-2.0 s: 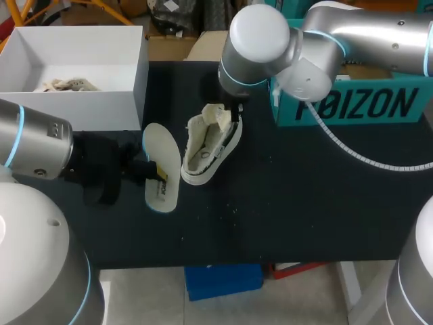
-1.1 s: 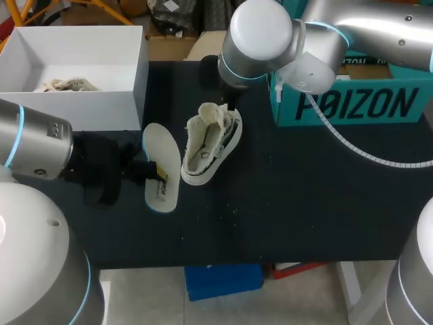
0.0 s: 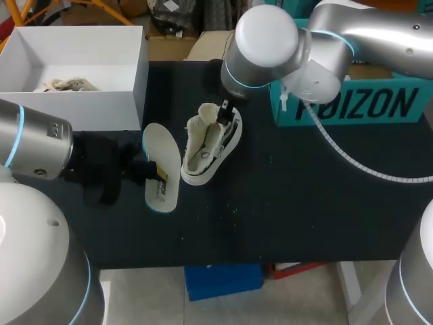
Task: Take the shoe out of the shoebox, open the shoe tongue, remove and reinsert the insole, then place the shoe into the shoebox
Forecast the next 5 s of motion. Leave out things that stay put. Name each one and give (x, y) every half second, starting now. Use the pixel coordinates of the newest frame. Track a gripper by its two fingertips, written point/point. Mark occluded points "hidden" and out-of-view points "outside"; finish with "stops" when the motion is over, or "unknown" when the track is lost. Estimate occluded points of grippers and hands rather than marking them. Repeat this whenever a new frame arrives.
robot's right gripper: (221, 118)/(234, 89) (216, 120)/(231, 93) (218, 127)/(231, 105) (222, 113)/(223, 110) (222, 105)/(222, 105) (214, 105)/(214, 105) (206, 104)/(206, 104) (206, 103)/(207, 97) (212, 103)/(223, 76) (230, 107)/(244, 77) (251, 118)/(270, 89)

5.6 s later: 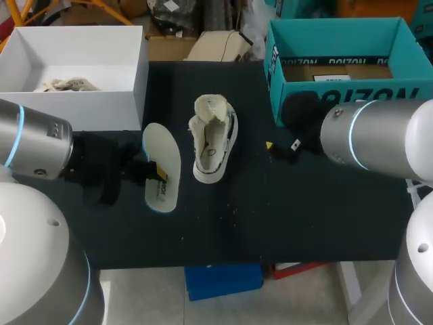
white insole with blue underside: (162, 168) (161, 169) (166, 167) (172, 174) (182, 168) (194, 163) (200, 155) (206, 148) (208, 149) (209, 150) (211, 147)
robot's left gripper: (166, 178)/(164, 180) (163, 179)/(162, 180) (165, 176)/(164, 177) (171, 181)/(170, 183) (181, 174)/(180, 175) (194, 171)/(192, 172) (198, 164)/(197, 165) (206, 154)/(204, 155) (212, 147)/(201, 157) (210, 158)/(194, 171) (204, 164)/(202, 165)
robot's right gripper: (270, 143)/(294, 114) (278, 145)/(303, 115) stops

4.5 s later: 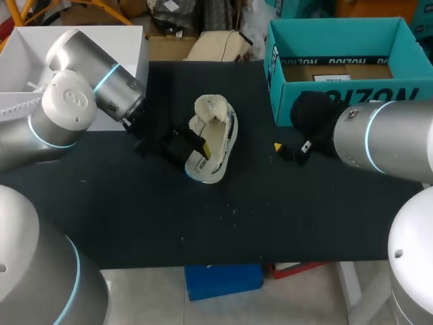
white insole with blue underside: (209, 150) (211, 147) (212, 144) (214, 142) stops
robot's left gripper: (210, 158)/(194, 171) (204, 164)/(202, 165) (206, 159)/(204, 161) (207, 154)/(206, 156) (215, 149)/(210, 152) (205, 148)/(185, 160) (199, 157)/(196, 158) (198, 160)/(198, 160) (198, 158)/(198, 158) (200, 153)/(200, 153) (204, 159)/(204, 159)

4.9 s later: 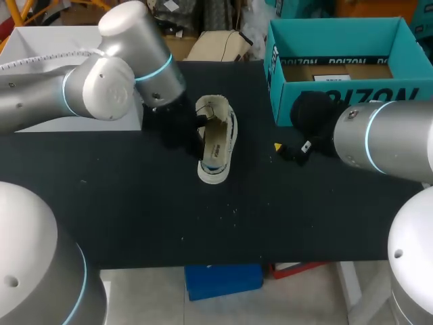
robot's left gripper: (203, 158)/(203, 158) (208, 157)/(208, 157) (211, 156)/(211, 156) (218, 163)/(218, 163) (221, 159)/(221, 159) (203, 126)/(203, 126) (180, 94)/(180, 94) (198, 84)/(198, 84) (216, 106)/(216, 106) (214, 122)/(214, 122) (199, 120)/(199, 120)

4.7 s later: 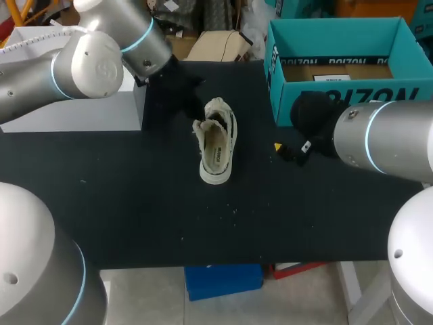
white and black sneaker: (216, 140) (216, 140) (216, 140) (216, 140) (216, 140) (216, 140) (216, 140) (216, 140) (216, 140) (212, 130) (195, 110)
white insole with blue underside: (216, 143) (216, 143) (216, 143) (216, 143) (216, 143) (216, 143) (216, 143) (216, 143) (216, 143) (213, 134) (196, 113)
robot's left gripper: (205, 119)/(205, 119) (201, 125)/(201, 125) (211, 125)/(211, 125) (203, 119)/(203, 119) (217, 127)/(217, 127) (212, 118)/(212, 118) (201, 120)/(190, 124) (202, 134)/(193, 137) (201, 144)/(193, 146) (199, 139)/(198, 139) (196, 111)/(195, 111)

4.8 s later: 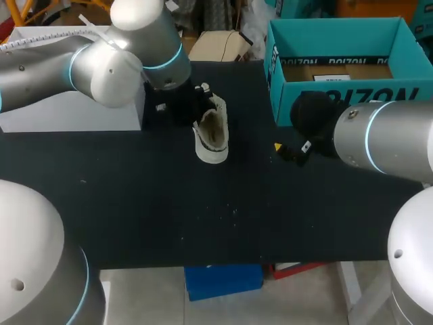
white and black sneaker: (209, 123) (173, 90) (137, 57) (110, 46) (93, 44) (65, 38) (64, 39) (66, 43) (70, 51) (73, 60) (76, 67)
white insole with blue underside: (210, 127) (174, 93) (138, 59) (111, 49) (101, 47) hidden hidden hidden hidden hidden hidden
robot's left gripper: (198, 126)/(197, 126) (186, 85)/(185, 86) (129, 48)/(128, 48) (95, 52)/(94, 53) (78, 48)/(78, 49) (65, 41)/(64, 42) (67, 42)/(67, 43) (70, 47)/(70, 48) (75, 55)/(74, 56) (77, 63)/(77, 64) (80, 59)/(78, 71)

